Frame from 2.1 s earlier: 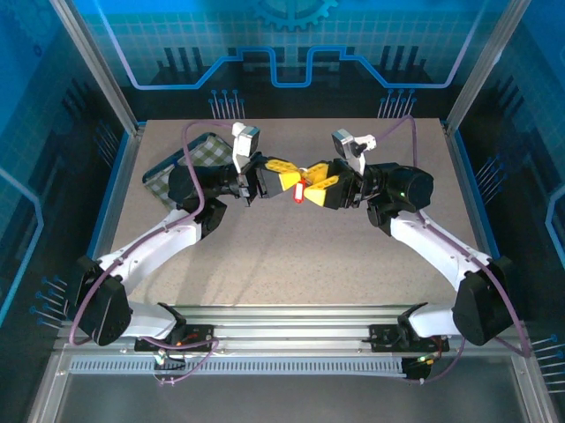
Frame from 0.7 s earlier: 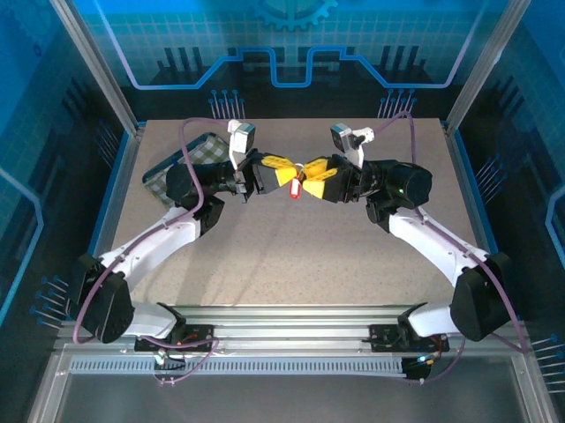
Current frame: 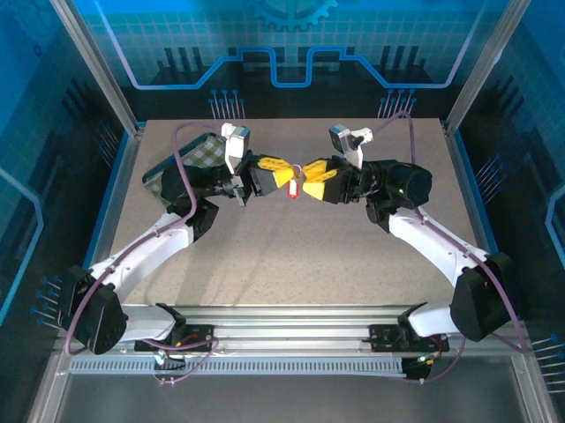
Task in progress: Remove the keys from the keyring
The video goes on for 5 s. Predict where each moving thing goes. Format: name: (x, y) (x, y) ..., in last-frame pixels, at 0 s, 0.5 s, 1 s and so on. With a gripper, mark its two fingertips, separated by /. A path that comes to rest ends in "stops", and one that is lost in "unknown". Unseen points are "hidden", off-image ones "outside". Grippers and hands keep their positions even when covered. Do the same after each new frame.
robot's left gripper: (292, 169)/(292, 170) (289, 168)/(289, 168) (288, 168)/(287, 169) (286, 168)/(286, 169) (285, 167)/(285, 168) (286, 167)/(286, 168) (285, 170)/(285, 171) stops
robot's right gripper: (305, 186)/(299, 180) (303, 187)/(298, 182) (303, 189)/(297, 184) (294, 192)/(288, 188) (295, 191)/(291, 187) (298, 191)/(293, 186) (297, 189)/(293, 186) (294, 185)/(291, 183) (299, 185)/(294, 182) (298, 190)/(293, 187) (294, 191)/(292, 190)

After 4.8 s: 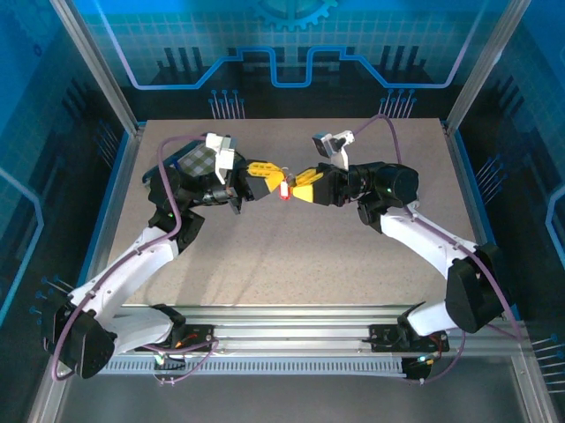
keyring with red tag: (284, 187) (283, 191) (283, 195) (286, 201) (287, 203) stops
small silver key: (293, 182) (294, 183) (295, 185) (298, 193) (300, 198) (300, 201) (298, 204) (297, 207) stops
robot's left gripper: (282, 172)/(282, 173) (280, 175)/(280, 176) (280, 186)/(280, 187) (284, 195)/(284, 196) (286, 199)/(286, 200) (287, 202)/(287, 203) stops
robot's right gripper: (295, 192)/(291, 189) (296, 186)/(296, 186) (297, 189)/(297, 189) (301, 196)/(301, 196) (304, 200)/(304, 200) (304, 204)/(304, 204) (306, 204)/(306, 204) (300, 208)/(300, 208) (294, 207)/(294, 207) stops

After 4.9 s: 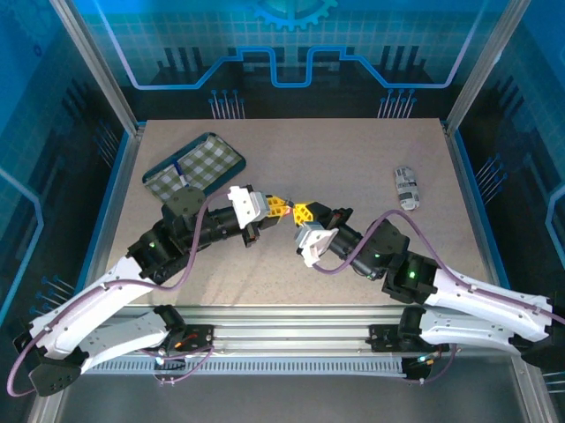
keyring with red tag: (286, 208) (288, 205) (290, 202) (294, 198) (308, 186) (305, 176) (300, 172) stops
small silver key: (293, 206) (294, 203) (294, 200) (298, 195) (313, 183) (313, 171) (308, 166) stops
robot's left gripper: (287, 205)/(287, 206) (283, 207)/(284, 208) (286, 200)/(287, 204) (287, 196)/(292, 209) (274, 182)/(278, 192) (282, 155)/(285, 160) (290, 157)/(291, 163) (294, 160)/(295, 167) stops
robot's right gripper: (295, 208)/(295, 208) (291, 211)/(291, 211) (295, 202)/(295, 202) (301, 194)/(301, 194) (316, 184)/(316, 184) (316, 170)/(316, 170) (310, 168)/(310, 168) stops

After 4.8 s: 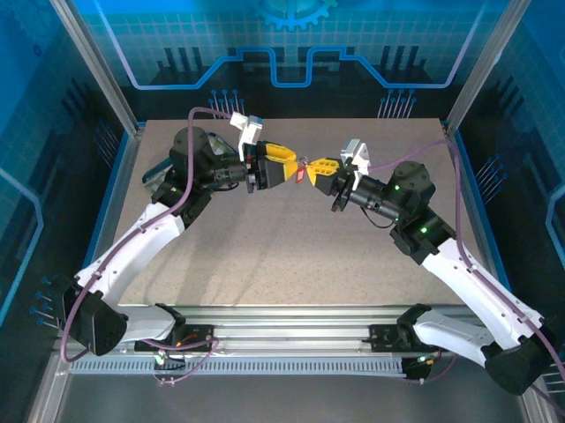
keyring with red tag: (300, 172) (302, 172) (304, 173) (306, 174) (305, 174) (305, 176) (301, 182) (293, 187) (295, 188) (298, 183) (297, 181)
small silver key: (308, 164) (309, 164) (310, 165) (312, 166) (314, 173) (317, 174) (315, 175) (312, 180) stops
robot's left gripper: (295, 156)/(297, 165) (297, 159)/(298, 166) (300, 163)/(300, 164) (300, 163)/(300, 163) (297, 158)/(297, 158) (294, 157)/(294, 165) (285, 158)/(284, 168) (297, 169)/(294, 179) (300, 171)/(298, 178) (299, 174)/(299, 175) (301, 168)/(301, 168)
robot's right gripper: (310, 167)/(310, 167) (310, 166)/(310, 166) (310, 166)/(310, 166) (313, 167)/(313, 167) (319, 175)/(319, 175) (318, 177)/(318, 177) (320, 177)/(320, 177) (313, 183)/(313, 183) stops

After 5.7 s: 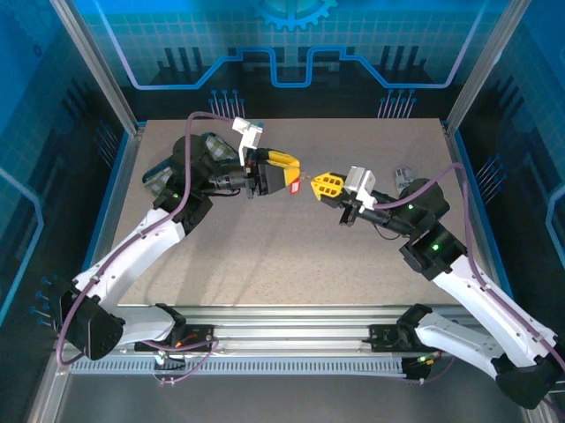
keyring with red tag: (296, 183) (301, 181) (307, 178) (309, 178) (309, 179) (308, 180) (309, 181) (311, 181) (308, 179) (307, 179) (304, 176)
small silver key: (312, 179) (317, 174) (322, 170) (324, 169) (324, 170) (324, 171) (324, 171) (325, 171) (323, 173) (320, 178) (327, 182)
robot's left gripper: (298, 162)/(298, 170) (280, 151)/(287, 160) (281, 152)/(288, 160) (298, 159)/(300, 167) (307, 157)/(308, 164) (311, 164)/(311, 170) (311, 167)/(311, 169) (311, 167)/(311, 167) (311, 166)/(311, 166) (312, 164)/(312, 164) (304, 159)/(304, 160)
robot's right gripper: (314, 181)/(314, 181) (321, 177)/(321, 177) (322, 174)/(322, 174) (327, 173)/(327, 173) (326, 175)/(326, 175) (326, 175)/(326, 175) (326, 175)/(326, 175) (326, 175)/(326, 175) (326, 175)/(326, 175) (322, 179)/(322, 179) (331, 183)/(331, 183)

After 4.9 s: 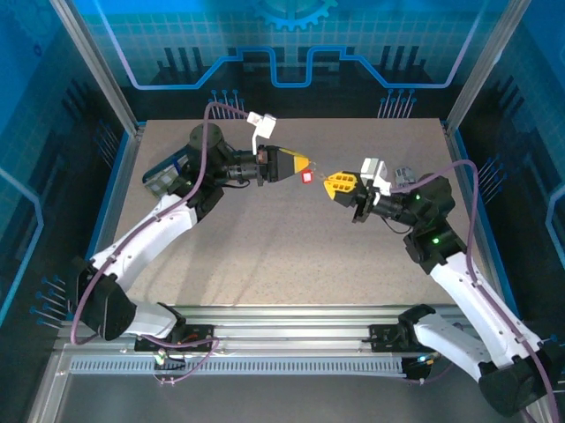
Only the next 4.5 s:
keyring with red tag: (308, 174) (289, 181) (281, 195) (273, 209) (267, 220) stops
small silver key: (324, 178) (340, 196) (340, 200) (339, 204) (340, 207) (342, 208) stops
robot's left gripper: (307, 160)/(307, 161) (288, 172)/(288, 172) (265, 216)/(266, 216) (253, 211)/(266, 209) (236, 202)/(254, 199) (221, 207)/(241, 205) (220, 211)/(242, 208) (218, 211)/(247, 207) (172, 196)/(207, 192) (174, 205)/(205, 202)
robot's right gripper: (327, 181)/(327, 181) (342, 199)/(342, 199) (343, 221)/(343, 221) (343, 218)/(343, 218) (341, 205)/(341, 205) (342, 206)/(342, 206) (345, 207)/(349, 209) (357, 199)/(378, 207) (365, 188)/(399, 188) (369, 204)/(401, 202)

